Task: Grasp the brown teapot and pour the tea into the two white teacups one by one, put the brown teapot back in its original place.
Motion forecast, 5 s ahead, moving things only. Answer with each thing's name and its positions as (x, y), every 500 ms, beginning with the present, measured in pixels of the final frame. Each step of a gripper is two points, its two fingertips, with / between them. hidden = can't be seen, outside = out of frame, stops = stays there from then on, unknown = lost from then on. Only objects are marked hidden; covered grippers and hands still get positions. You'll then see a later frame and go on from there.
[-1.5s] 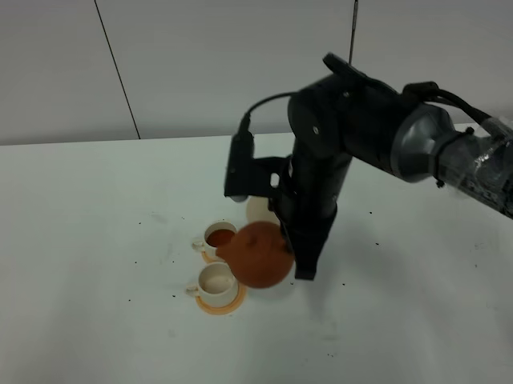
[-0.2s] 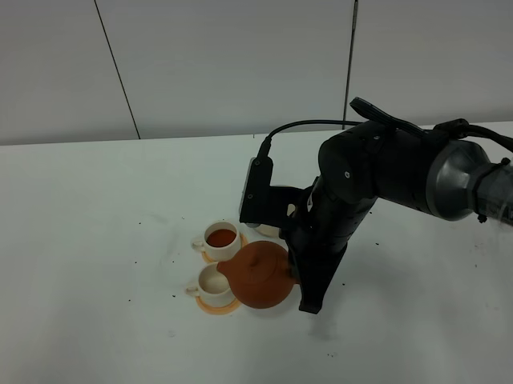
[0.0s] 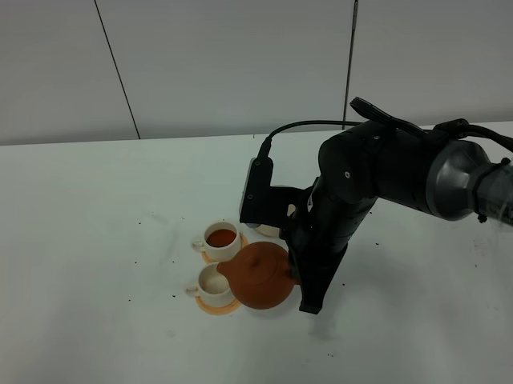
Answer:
brown teapot: (260, 275) (259, 266) (258, 257) (258, 247) (256, 249) (252, 255) (250, 257) (249, 252) (248, 249) stops
black robot gripper: (293, 277)/(292, 269) (291, 267)/(290, 259) (289, 258)/(288, 250) (287, 246)/(287, 238) (285, 245)/(284, 237) (281, 250)/(280, 242) (278, 250)/(277, 242) (276, 244)/(276, 236) (275, 240)/(274, 232) (274, 238)/(273, 230) (272, 236)/(271, 228)

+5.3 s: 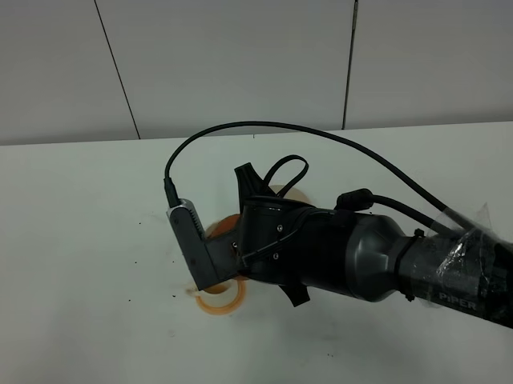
brown teapot: (245, 246) (252, 240) (257, 238) (260, 241) (260, 244) (256, 247) stops
black robot gripper: (271, 235)/(270, 227) (278, 230)/(277, 222) (284, 228)/(283, 220) (286, 230)/(285, 222) (285, 234)/(284, 226) (281, 237)/(281, 229) stops

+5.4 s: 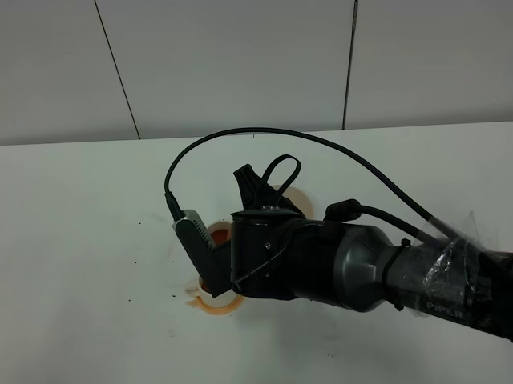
brown teapot: (256, 250) hidden (252, 246) (250, 240) (249, 238) (249, 238) (250, 239) (251, 242) (257, 251) (257, 247) (254, 247)
black robot gripper: (279, 237)/(278, 229) (277, 238)/(277, 230) (273, 232)/(273, 224) (270, 226)/(270, 218) (269, 223)/(269, 215) (269, 223)/(269, 215) (271, 225)/(270, 217) (273, 228)/(272, 220) (283, 241)/(282, 233) stops

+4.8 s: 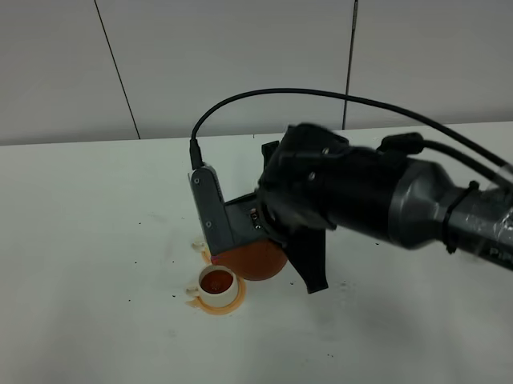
brown teapot: (254, 246) (252, 249) (242, 245) (232, 243) (240, 246) (271, 235) (315, 205) (320, 192) (306, 190) (293, 188) (288, 189)
black robot gripper: (285, 241)/(285, 233) (289, 242)/(287, 234) (279, 241)/(278, 232) (269, 239)/(269, 230) (275, 242)/(275, 233) (305, 233)/(305, 225) (348, 208)/(348, 200) (351, 197)/(352, 190) (336, 196)/(337, 189) (322, 195)/(323, 188) (316, 195)/(318, 188)

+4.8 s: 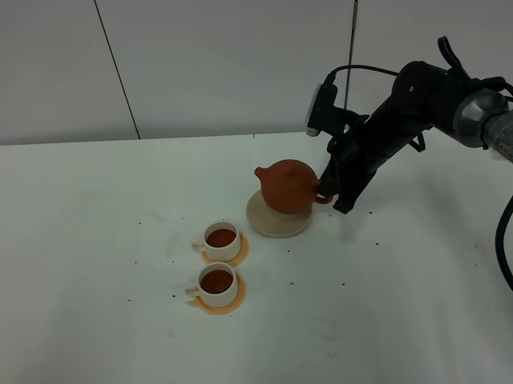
brown teapot: (291, 186) (282, 194) (282, 201) stops
black robot gripper: (319, 193)/(321, 186) (310, 199)/(311, 192) (309, 204)/(311, 197) (309, 204)/(311, 197) (309, 204)/(311, 197) (309, 206)/(311, 198) (308, 207)/(311, 198) (308, 210)/(312, 194) (324, 170)/(329, 153) (386, 114)/(388, 101) outside

